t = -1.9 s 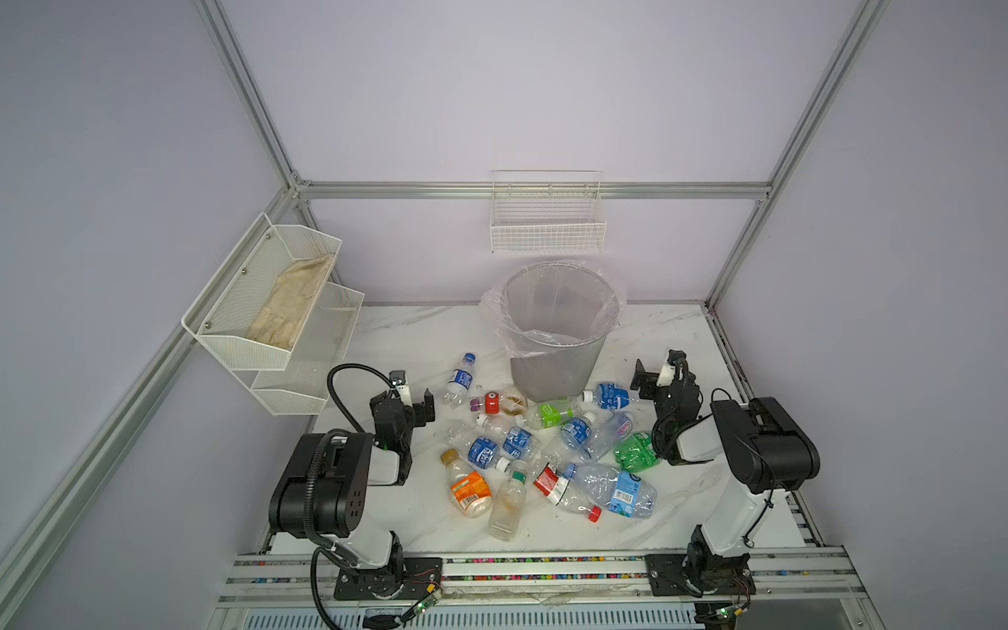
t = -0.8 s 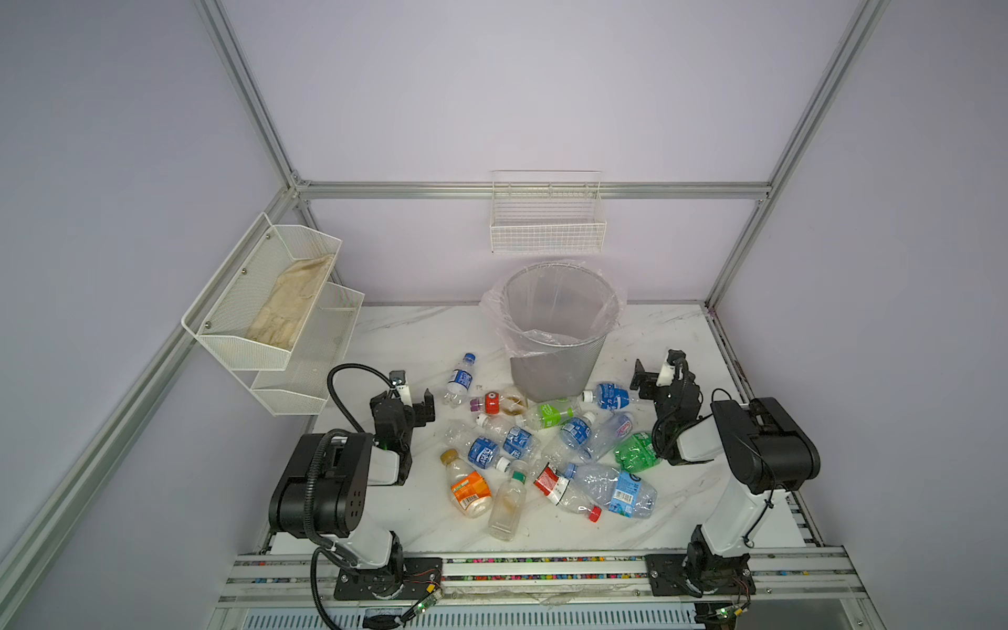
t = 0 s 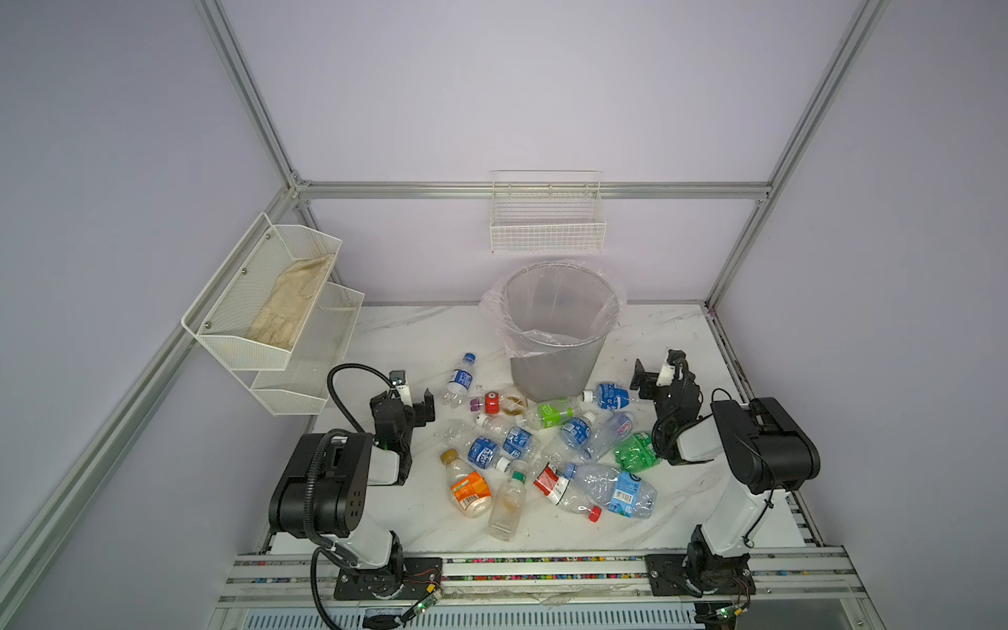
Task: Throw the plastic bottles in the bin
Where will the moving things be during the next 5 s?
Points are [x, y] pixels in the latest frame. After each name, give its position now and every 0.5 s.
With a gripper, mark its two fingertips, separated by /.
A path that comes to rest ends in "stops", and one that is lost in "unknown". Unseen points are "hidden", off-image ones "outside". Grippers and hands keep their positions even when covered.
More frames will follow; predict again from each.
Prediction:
robot's left gripper: [388, 392]/[427, 391] [388, 392]/[427, 391] [388, 392]/[427, 391] [388, 392]/[427, 391] [388, 392]/[427, 391] [388, 392]/[427, 391] [388, 392]/[427, 391] [388, 392]/[427, 391] [385, 394]/[424, 393] [357, 375]/[404, 365] [381, 413]/[425, 406]

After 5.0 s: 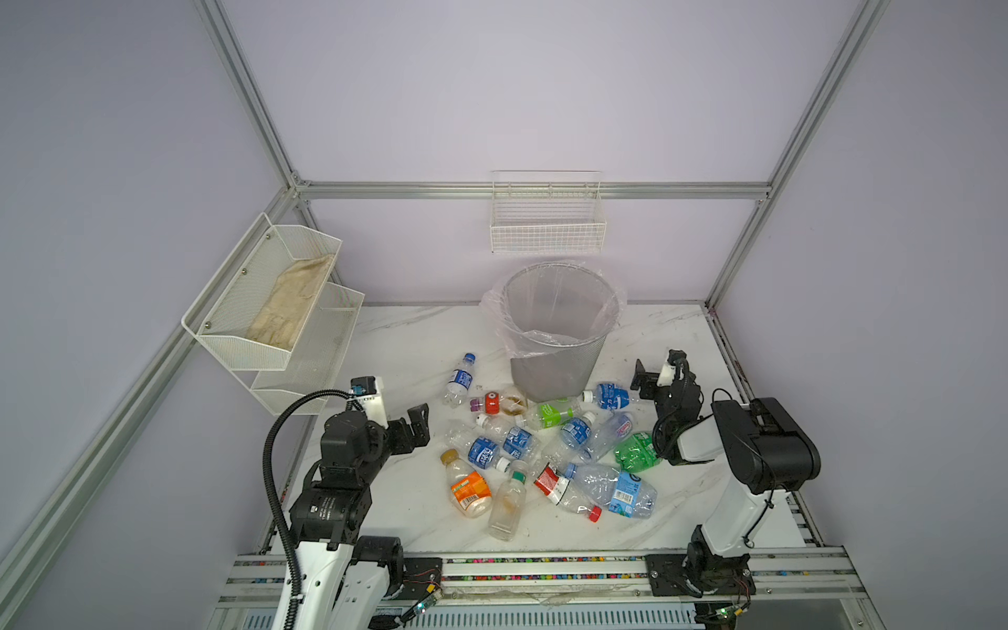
robot's left gripper: [382, 413]/[426, 407] [394, 419]/[437, 415] [395, 419]/[438, 415] [397, 420]/[440, 416] [400, 420]/[443, 417] stops
robot's right gripper: [638, 361]/[674, 363] [653, 317]/[696, 321] [633, 354]/[666, 369] [589, 384]/[625, 391] [537, 418]/[577, 415] [522, 465]/[560, 453] [531, 482]/[565, 469] [542, 498]/[575, 485] [545, 504]/[577, 491] [551, 501]/[570, 494] [536, 477]/[555, 471]

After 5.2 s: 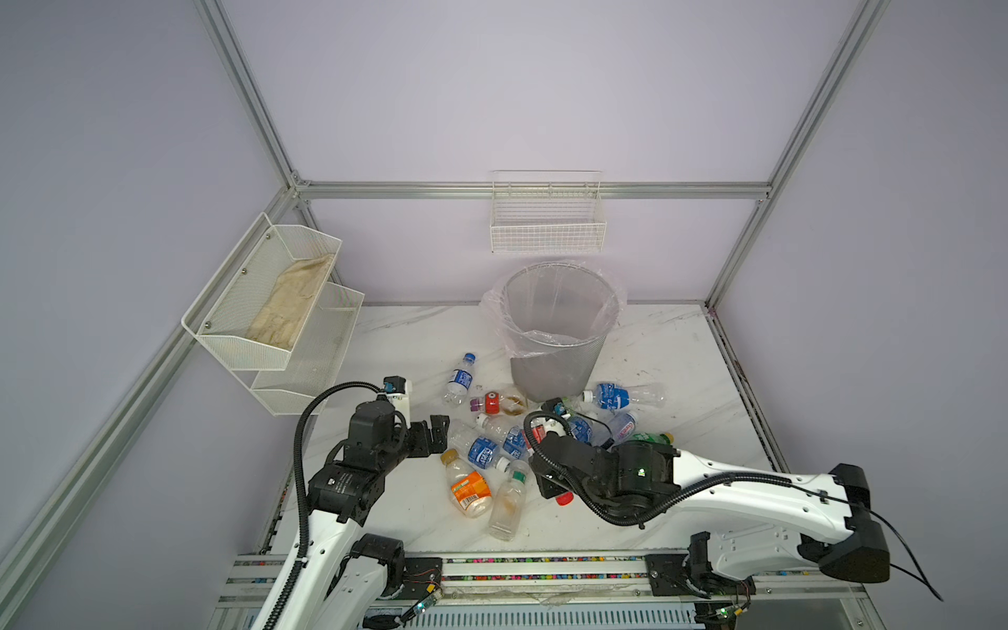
clear bottle with red label and red cap: [551, 463] [589, 403] [634, 381] [622, 346] [593, 315] [575, 305] [554, 301] hidden hidden hidden hidden
robot's left gripper: [405, 421]/[448, 420] [406, 422]/[448, 420] [406, 422]/[449, 420] [407, 422]/[450, 421] [407, 422]/[450, 421] [408, 423]/[450, 421] [409, 423]/[451, 422] [419, 426]/[461, 428] [461, 450]/[500, 462] [494, 475]/[533, 498] [493, 482]/[532, 504]
robot's right gripper: [531, 460]/[550, 454] [572, 410]/[592, 407] [616, 385]/[634, 386] [599, 353]/[620, 354] [569, 322]/[591, 322] [571, 287]/[592, 289] [550, 294]/[593, 297] [576, 300]/[619, 304] [590, 322]/[630, 327] [593, 344]/[632, 348] [598, 355]/[636, 361]

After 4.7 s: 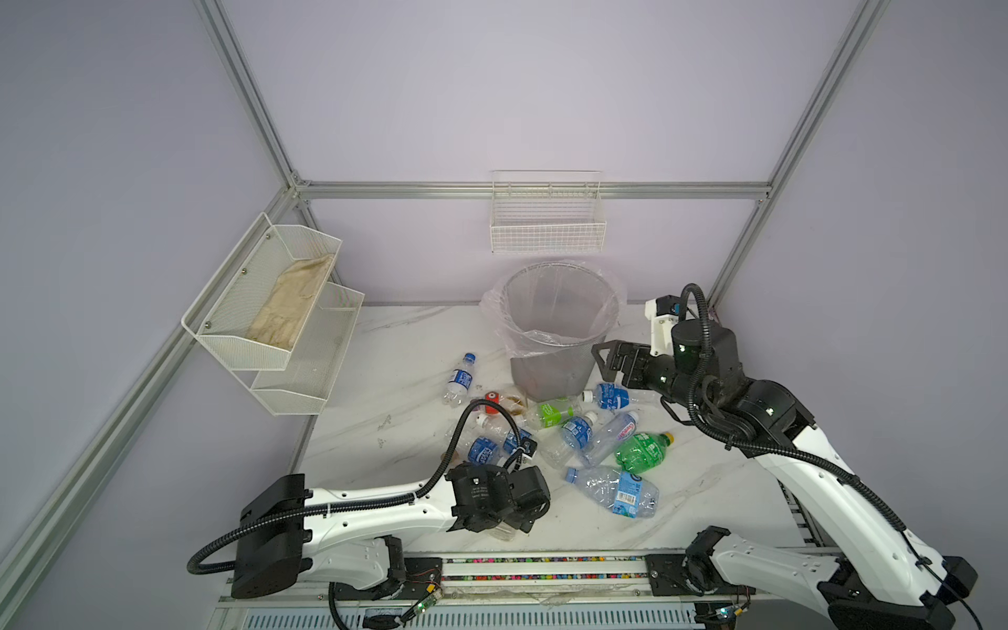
clear bottle with green neck band: [507, 507] [507, 507] [510, 507] [512, 507] [516, 506] [519, 502] [520, 491] [527, 462] [534, 433] [546, 381] [558, 305]
robot's left gripper: [493, 480]/[532, 502] [493, 485]/[532, 506] [494, 488]/[531, 508] [496, 494]/[529, 511] [505, 499]/[527, 510] [512, 496]/[534, 507] [515, 490]/[537, 499] [514, 475]/[537, 484] [515, 453]/[540, 462] [530, 375]/[558, 387] [541, 298]/[572, 312]
robot's right gripper: [594, 348]/[632, 353] [597, 358]/[635, 364] [597, 368]/[634, 375] [597, 373]/[634, 381] [598, 373]/[634, 382] [590, 373]/[625, 383] [591, 371]/[625, 382] [584, 373]/[617, 385] [599, 374]/[633, 387] [597, 390]/[632, 404] [598, 390]/[632, 404]

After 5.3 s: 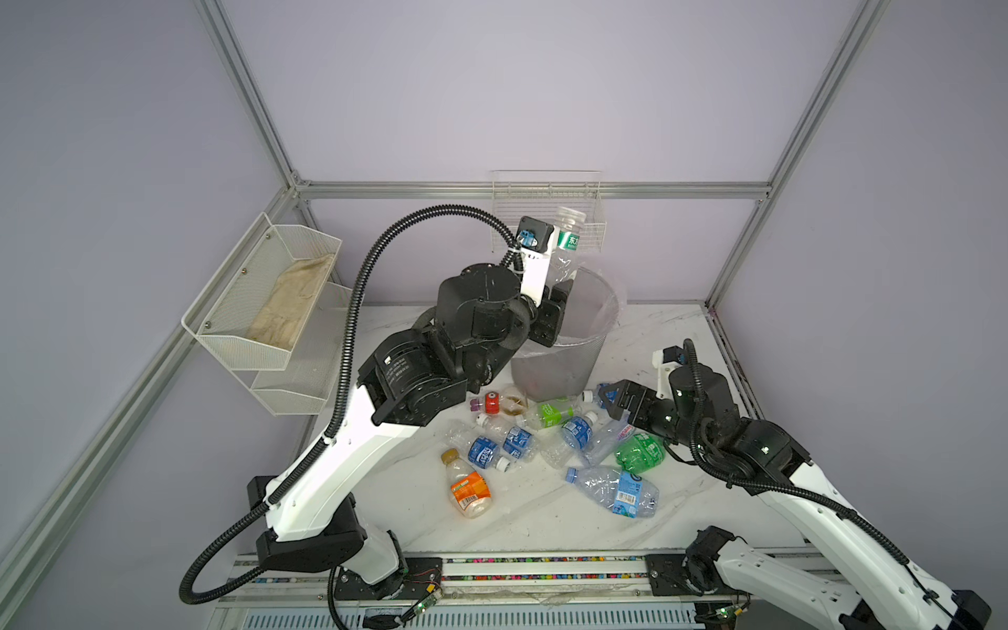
large clear bottle with light blue label: [614, 490] [614, 490] [614, 490] [614, 490] [614, 490] [614, 490] [614, 490] [610, 488] [610, 480] [610, 475] [612, 469]
robot's left gripper: [536, 269]/[568, 282] [535, 256]/[584, 270] [501, 252]/[559, 268] [485, 378]/[534, 397] [481, 433]/[526, 446] [480, 439]/[526, 450] [475, 438]/[520, 449] [472, 440]/[516, 451] [469, 441]/[513, 453] [461, 442]/[506, 452] [461, 443]/[505, 453]
robot's right gripper: [600, 391]/[634, 405] [603, 393]/[636, 407] [605, 395]/[638, 409] [599, 427]/[637, 438] [607, 455]/[642, 482] [606, 475]/[633, 516] [607, 474]/[629, 516] [606, 473]/[626, 515] [606, 474]/[621, 508] [609, 475]/[613, 486] [614, 473]/[618, 482]

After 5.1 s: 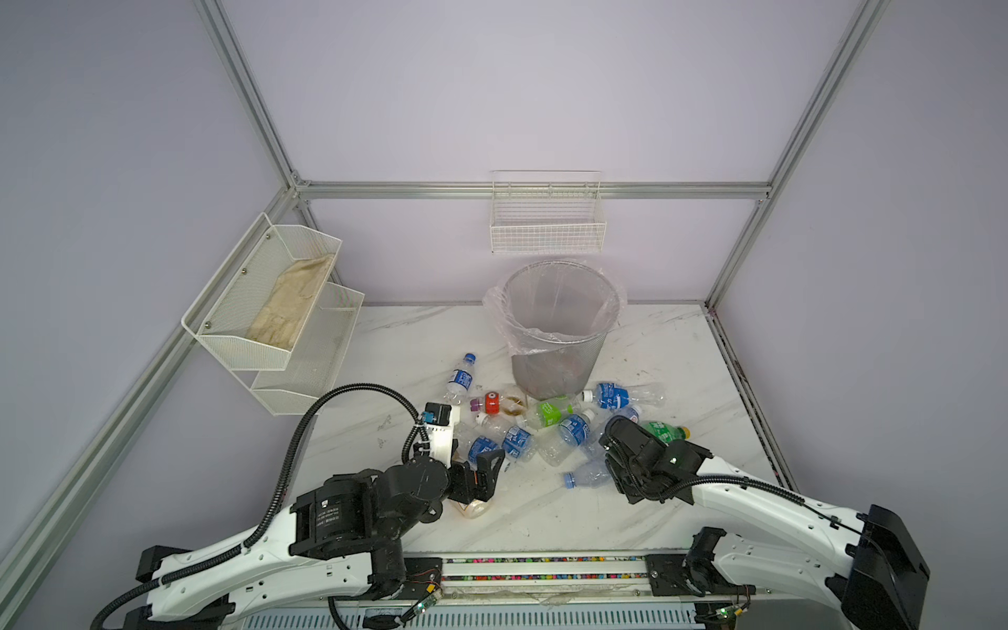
large clear bottle with light blue label: [613, 468] [601, 430] [583, 380] [582, 345] [580, 311] [587, 272] [570, 312] [555, 337] stops
robot's left gripper: [460, 443]/[504, 453] [458, 444]/[502, 453] [457, 443]/[501, 452] [452, 441]/[496, 449] [451, 441]/[495, 448] [449, 441]/[493, 448] [445, 441]/[489, 448] [438, 452]/[482, 453] [426, 475]/[468, 467] [440, 492]/[479, 482] [448, 497]/[486, 481]
robot's right gripper: [613, 467]/[617, 476] [603, 428]/[607, 435] [586, 382]/[590, 386] [583, 349]/[588, 352] [582, 317]/[588, 320] [591, 269]/[596, 272] [576, 261]/[612, 283] [598, 286]/[631, 306] [624, 304]/[649, 324] [603, 331]/[629, 347] [597, 361]/[622, 375]

